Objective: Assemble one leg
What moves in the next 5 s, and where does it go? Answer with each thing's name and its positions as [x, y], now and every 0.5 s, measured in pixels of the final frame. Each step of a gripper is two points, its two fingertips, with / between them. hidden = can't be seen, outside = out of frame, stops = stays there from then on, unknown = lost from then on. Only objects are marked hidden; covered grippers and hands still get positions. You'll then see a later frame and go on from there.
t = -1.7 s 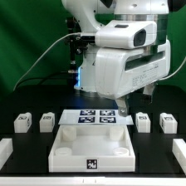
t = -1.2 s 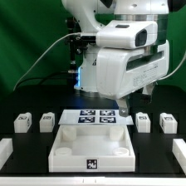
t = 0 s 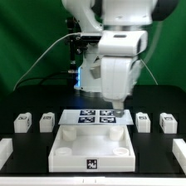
white square tabletop: [92, 149] [92, 149] [92, 149] [92, 150] [93, 152] [98, 153] [119, 157] [137, 161] [141, 162] stops
gripper: [117, 115]/[121, 104] [109, 116]/[106, 105] [93, 127]/[92, 116] [91, 134]/[91, 124] [91, 129]/[91, 128] [91, 129]/[91, 128] [111, 134]/[111, 133] [128, 138]/[128, 137] [133, 139]/[133, 137] [134, 143]/[131, 133] [133, 146]/[130, 131]

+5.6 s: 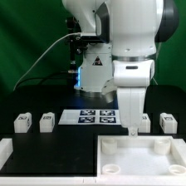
white table leg with tags: [168, 123] [168, 123] [168, 123] [168, 123] [168, 123] [168, 123] [168, 123] [170, 123] [172, 122] [173, 114] [171, 99]
gripper: [132, 137]/[133, 124] [148, 123]/[165, 114] [155, 120]/[181, 116] [162, 122]/outside [161, 116]/outside [162, 120]/outside [161, 123]/[184, 122] [168, 123]/[178, 122] [168, 123]/[179, 122] [168, 111]/[179, 110] [160, 97]/[174, 95]

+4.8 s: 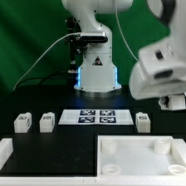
white table leg with tags: [173, 103] [170, 96] [173, 102] [179, 114] [178, 125] [178, 139] [178, 151] stops
gripper: [165, 101]/[178, 99] [163, 94]/[178, 92] [167, 95]/[184, 93] [170, 104]/outside [168, 118]/[184, 115] [168, 137]/[184, 134] [168, 145]/[184, 142] [165, 146]/outside [157, 148]/outside [157, 148]/outside [159, 125]/outside

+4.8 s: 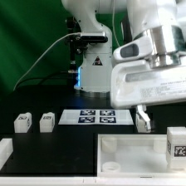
gripper: [155, 132]/outside [157, 128]/outside [154, 136]/outside [156, 140]/outside [165, 140]/outside [168, 141]/outside [167, 139]/[181, 142] [175, 138]/[181, 144] [175, 138]/outside [163, 141]/outside [162, 144]/outside

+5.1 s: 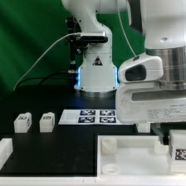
gripper: [167, 144]/outside [173, 141]/outside [181, 142]/outside [166, 142]/outside [166, 145]/outside [168, 148]/outside [170, 147]/outside [173, 145]/[184, 151] [177, 144]/[184, 153] [164, 143]/outside [160, 148]/outside

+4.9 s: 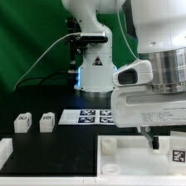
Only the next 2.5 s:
gripper: [159, 147]/outside [169, 147]/outside [174, 145]/[184, 151] [180, 145]/[183, 153] [169, 144]/outside [165, 144]/outside

